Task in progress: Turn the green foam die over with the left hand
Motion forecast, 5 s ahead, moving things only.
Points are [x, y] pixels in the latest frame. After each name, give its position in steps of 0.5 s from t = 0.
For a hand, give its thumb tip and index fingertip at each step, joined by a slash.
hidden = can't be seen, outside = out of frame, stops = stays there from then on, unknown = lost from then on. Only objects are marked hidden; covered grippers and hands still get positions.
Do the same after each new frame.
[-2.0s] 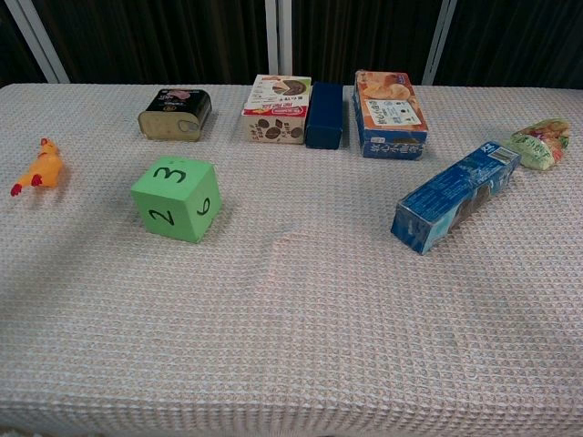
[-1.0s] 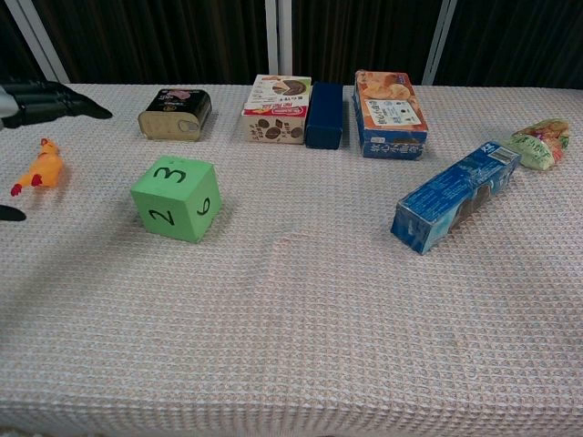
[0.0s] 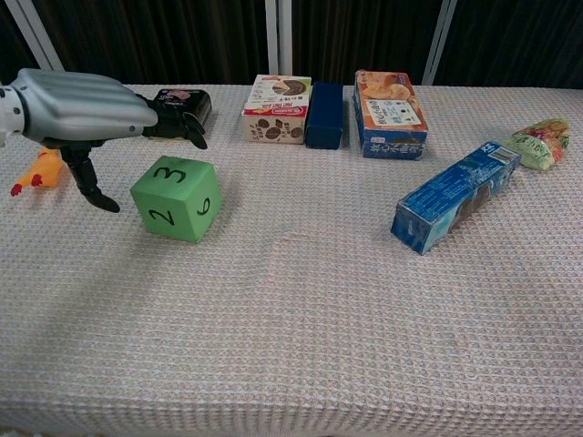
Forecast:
green foam die: [177, 198] [177, 198] [176, 199] [178, 198] [179, 198] [192, 181] [200, 173] [201, 201] [197, 211] [182, 210] [165, 214]
left robot hand: [118, 210]/[205, 147] [120, 209]/[207, 156] [131, 216]/[204, 166] [145, 215]/[209, 168] [157, 210]/[212, 172] [171, 191]/[220, 142] [174, 179]/[204, 126] [173, 212]/[210, 157] [169, 224]/[208, 167] [149, 214]/[189, 155] [115, 197]/[159, 120]

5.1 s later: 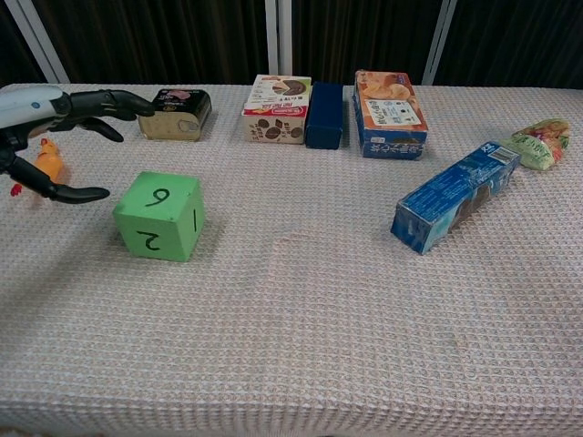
green foam die: [161, 215] [159, 215] [159, 215] [159, 215] [159, 215] [160, 213] [177, 201] [224, 176] [213, 182] [208, 194] [195, 201]
left robot hand: [108, 193]/[153, 113] [78, 209]/[155, 119] [124, 233]/[206, 157] [138, 242]/[216, 173] [145, 239]/[212, 180] [146, 233]/[204, 185] [165, 215]/[212, 169] [209, 184]/[243, 130] [196, 192]/[219, 137] [189, 206]/[213, 150] [167, 198]/[193, 136]

